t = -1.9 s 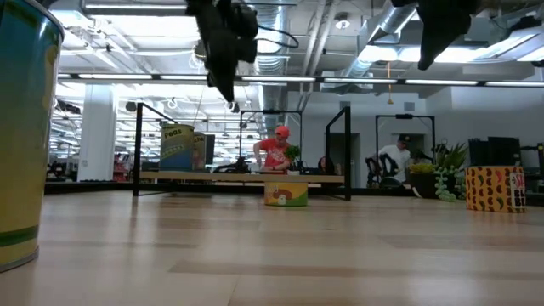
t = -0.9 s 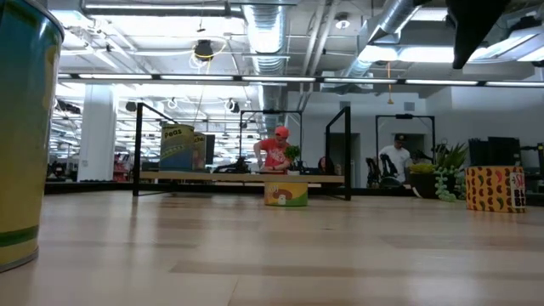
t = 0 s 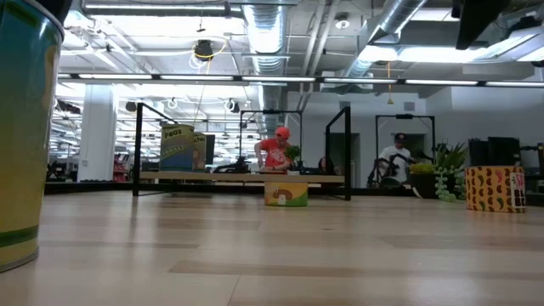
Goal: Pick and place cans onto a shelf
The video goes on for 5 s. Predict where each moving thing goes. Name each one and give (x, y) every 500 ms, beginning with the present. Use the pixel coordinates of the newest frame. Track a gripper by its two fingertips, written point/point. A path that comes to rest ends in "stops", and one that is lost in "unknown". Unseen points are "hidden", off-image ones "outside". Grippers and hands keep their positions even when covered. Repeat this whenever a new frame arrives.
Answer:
tall carrots can: (19, 133) (35, 121) (82, 127) (143, 150) (149, 155) stops
robot's left gripper: (36, 46)/outside (57, 76)/(21, 57) (127, 84)/(127, 84) (169, 68)/(169, 68) (163, 82)/(163, 82) (159, 80)/(159, 80) (153, 79)/(153, 78) (160, 70)/(151, 50) (176, 78)/(170, 59) (166, 109)/(162, 99) (163, 117)/(161, 113)
robot's right gripper: (465, 49)/(465, 51) (468, 46)/(467, 48) (468, 46)/(467, 48) (468, 47)/(468, 49) (469, 47)/(469, 48) (469, 47)/(469, 48) (469, 46)/(468, 48) (469, 46)/(468, 48) (478, 42)/(477, 44) stops

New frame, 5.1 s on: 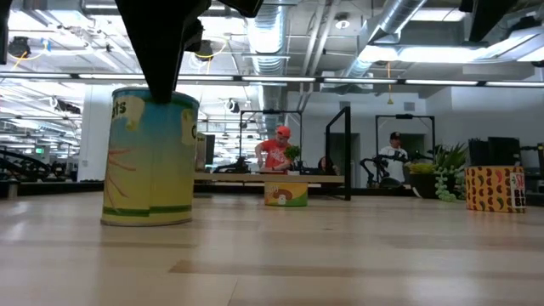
tall carrots can: (150, 156) (177, 150) (218, 135) (242, 132) (232, 138) (220, 144) (222, 147) stops
robot's left gripper: (162, 115)/(161, 114) (179, 92)/(179, 92) (220, 91)/(220, 91) (248, 100)/(248, 100) (235, 114)/(235, 114) (224, 121)/(224, 121) (225, 126)/(225, 126) (223, 126)/(223, 126) (227, 116)/(228, 116) (217, 37)/(217, 26) outside
robot's right gripper: (480, 40)/(479, 43) (480, 40)/(479, 43) (482, 42)/(481, 44) (485, 44)/(483, 46) (491, 49)/(489, 51) (491, 49)/(490, 51) (491, 49)/(490, 51) (491, 49)/(490, 51) (491, 49)/(489, 51) (500, 44)/(498, 46) (508, 37)/(506, 39)

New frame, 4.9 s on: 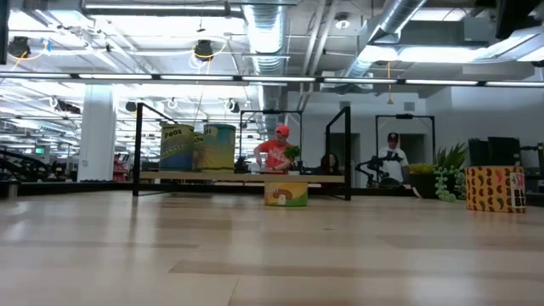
short light blue can: hidden hidden hidden hidden hidden (145, 194) (162, 194) stops
green dotted peas can: hidden hidden hidden hidden hidden hidden hidden hidden (534, 189) (493, 188) (424, 187)
robot's left gripper: outside outside outside outside outside (206, 115)/(206, 115) outside outside outside outside (143, 3)/(143, 3)
robot's right gripper: (509, 38)/(507, 40) (508, 37)/(506, 39) (511, 37)/(509, 39) (516, 37)/(513, 39) (515, 37)/(513, 39) (514, 36)/(512, 39) outside outside outside (410, 171)/(409, 172) (359, 113)/(358, 114)

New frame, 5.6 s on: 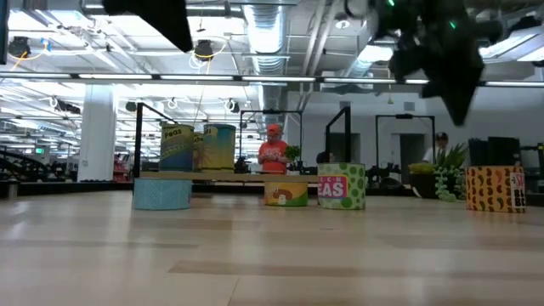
orange black beans can: (496, 189) (496, 189) (496, 189) (494, 189) (474, 172) (382, 90) (306, 77) (271, 111) (258, 142) (257, 151) (259, 153)
robot's left gripper: (189, 50)/(189, 50) (224, 79)/(224, 79) (209, 99)/(209, 99) (210, 94)/(210, 94) (208, 95)/(208, 95) (184, 69)/(184, 69) (180, 84)/(180, 84) stops
robot's right gripper: (462, 124)/(461, 125) (484, 153)/(484, 153) (477, 153)/(481, 154) (493, 179)/(502, 177) (485, 181)/(486, 181) (396, 96)/(397, 96) (310, 62)/(311, 62) (278, 109)/(278, 110) (271, 141)/(271, 141) stops

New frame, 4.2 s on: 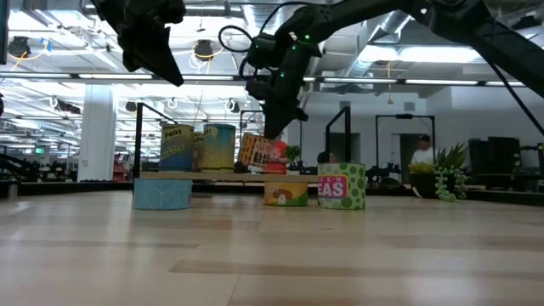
green dotted peas can: (342, 186) (342, 186) (342, 186) (342, 186) (342, 186) (342, 186) (342, 186) (334, 176) (322, 159) (263, 92) (263, 119)
orange black beans can: (255, 150) (258, 152) (260, 154) (264, 159) stops
robot's right gripper: (266, 141)/(266, 142) (269, 143)/(269, 143) (269, 143)/(271, 144) (268, 143)/(273, 144) (278, 108)/(284, 112) (316, 84)/(316, 90) (337, 137)/(336, 141) (336, 174)/(336, 176) (323, 147)/(323, 147) (272, 79)/(272, 79) (269, 108)/(269, 108)

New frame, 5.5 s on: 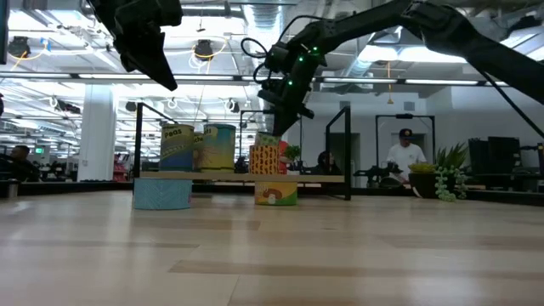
green dotted peas can: (266, 145) (267, 156) (271, 160) stops
robot's left gripper: (175, 89)/(175, 89) (175, 89)/(175, 89) (175, 89)/(175, 89) (175, 89)/(175, 89) (175, 89)/(175, 89) (175, 89)/(175, 89) (175, 89)/(175, 89) (175, 89)/(175, 89) (224, 63)/(224, 63) (298, 72)/(298, 72) (304, 114)/(304, 114)
robot's right gripper: (273, 136)/(274, 136) (272, 147)/(272, 147) (275, 148)/(276, 149) (273, 148)/(277, 149) (274, 136)/(278, 138) (290, 158)/(294, 158) (285, 157)/(289, 158) (289, 89)/(292, 92) outside/(351, 4) outside outside

